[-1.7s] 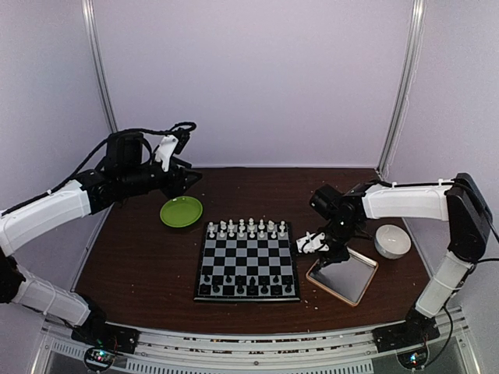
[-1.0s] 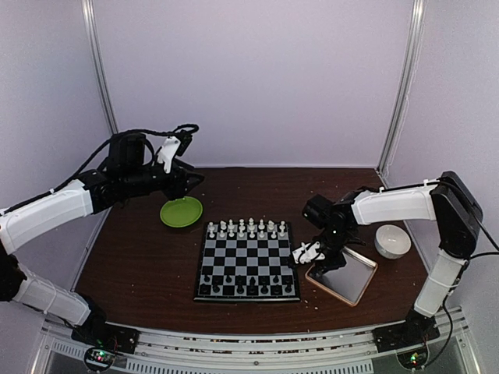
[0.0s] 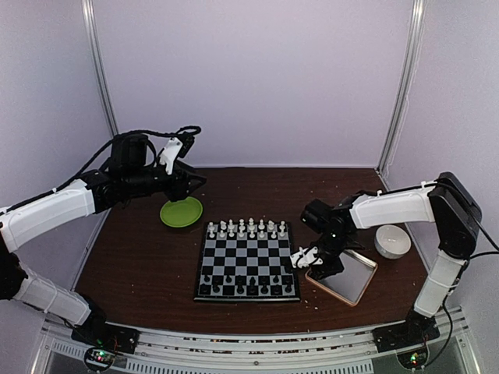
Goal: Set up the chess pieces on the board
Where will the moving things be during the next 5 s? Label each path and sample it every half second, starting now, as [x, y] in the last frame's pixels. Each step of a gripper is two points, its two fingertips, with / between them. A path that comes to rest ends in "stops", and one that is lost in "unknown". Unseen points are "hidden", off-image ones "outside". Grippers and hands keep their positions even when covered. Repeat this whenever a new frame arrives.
robot's left gripper: [196, 172]/[205, 181] [197, 173]/[206, 182] [197, 173]/[206, 182] [205, 176]/[214, 186] [222, 195]/[228, 209] [222, 196]/[228, 209] [223, 196]/[229, 210] [259, 231]/[261, 248] [305, 272]/[301, 286] [319, 267]/[315, 281] [321, 265]/[318, 277]
robot's right gripper: [317, 281]/[314, 272] [316, 282]/[313, 271] [314, 279]/[312, 274] [323, 278]/[322, 274] [323, 280]/[321, 270] [320, 283]/[317, 273] [316, 278]/[316, 274] [323, 273]/[322, 270] stops

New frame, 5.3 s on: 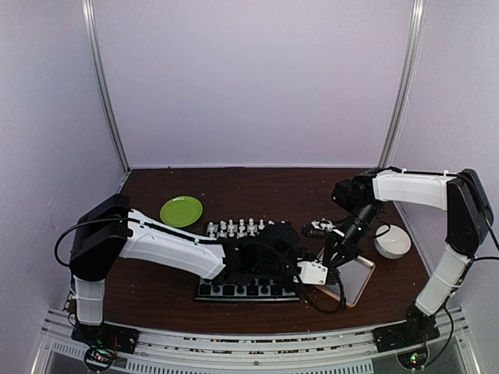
robot's left gripper: [320, 263]/[318, 275] [314, 260]/[313, 273] [317, 248]/[316, 263] [348, 287]/[343, 302] [341, 309]/[336, 324] [359, 295]/[354, 311] [346, 309]/[340, 323] [350, 314]/[342, 328] [352, 318]/[343, 332] [351, 323]/[346, 331] [351, 323]/[349, 327]
robot's right gripper: [325, 272]/[324, 270] [347, 254]/[346, 248] [365, 256]/[369, 233] [377, 249]/[385, 234] [377, 253]/[382, 240] [377, 253]/[385, 239] [367, 233]/[377, 221] [363, 232]/[372, 219] [358, 235]/[367, 219] stops

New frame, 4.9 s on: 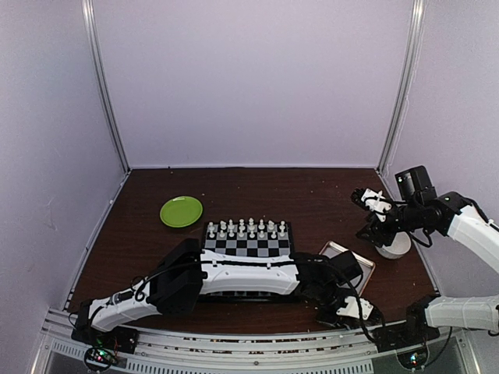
black chess pawn: hidden hidden hidden hidden hidden hidden hidden [335, 224] [291, 237] hidden hidden
robot's left gripper: [351, 323]/[349, 327] [338, 303]/[337, 308] [321, 248]/[322, 253] [318, 240]/[320, 245] [323, 236]/[325, 241] [325, 237]/[327, 242] [329, 233]/[331, 239] [311, 224]/[317, 241] [212, 169]/[226, 182] [161, 160]/[182, 170] [144, 150]/[170, 158]
robot's right gripper: [357, 235]/[365, 220] [357, 232]/[365, 218] [342, 222]/[346, 215] [338, 237]/[338, 237] [336, 236]/[335, 237] [334, 237]/[333, 238] [333, 236]/[332, 237] [333, 227]/[333, 227] [299, 225]/[300, 223] [245, 263]/[245, 261] [229, 282]/[229, 280]

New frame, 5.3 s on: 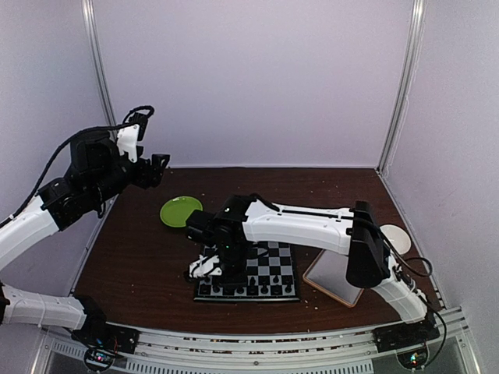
robot's left gripper: [143, 149]/[168, 157] [147, 150]/[172, 159] [149, 151]/[173, 160] [151, 152]/[175, 161] [152, 156]/[176, 166] [137, 156]/[164, 167] [120, 168]/[150, 177] [138, 176]/[157, 185] [207, 233]/[212, 247] [216, 259]/[220, 275] [191, 249]/[200, 263]
robot's right gripper: [231, 289]/[231, 287] [232, 289]/[231, 286] [232, 291]/[231, 286] [231, 292]/[231, 284] [239, 263]/[237, 247] [328, 194]/[335, 182] [370, 181]/[395, 171] [362, 188]/[377, 177] [314, 253]/[314, 237] [285, 280]/[283, 266] [268, 288]/[266, 278]

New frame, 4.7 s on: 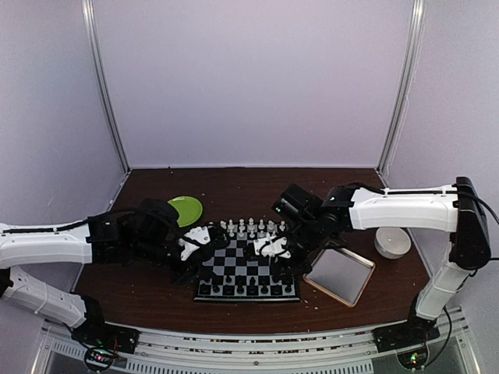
robot's left gripper: [210, 259]/[214, 275] [188, 246]/[198, 260] [187, 245]/[197, 258] [189, 247]/[199, 260] [192, 251]/[201, 264] [214, 262]/[220, 274] [228, 275]/[232, 288] [228, 281]/[231, 291] [229, 288]/[230, 289] [220, 262]/[221, 263] [169, 213]/[170, 214]
robot's right gripper: [274, 280]/[272, 268] [268, 290]/[266, 281] [266, 290]/[265, 284] [265, 288]/[264, 285] [266, 287]/[265, 285] [281, 257]/[281, 255] [289, 259]/[289, 257] [289, 259]/[289, 257] [289, 259]/[289, 257] [285, 259]/[285, 257] [253, 266]/[252, 264]

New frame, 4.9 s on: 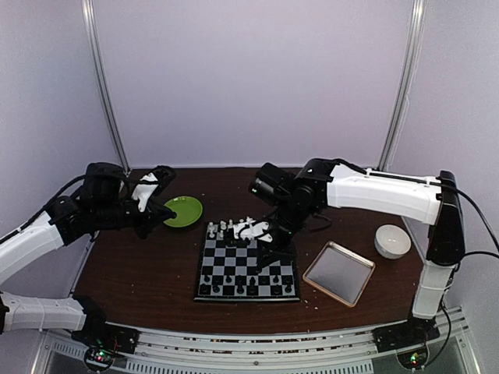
robot's right gripper: [260, 266]/[259, 264] [231, 280]/[231, 278] [231, 285]/[231, 283] [229, 287]/[229, 285] [230, 289]/[229, 281] [275, 274]/[274, 267] [279, 284]/[279, 278] [277, 289]/[276, 286] [270, 287]/[270, 286] stops

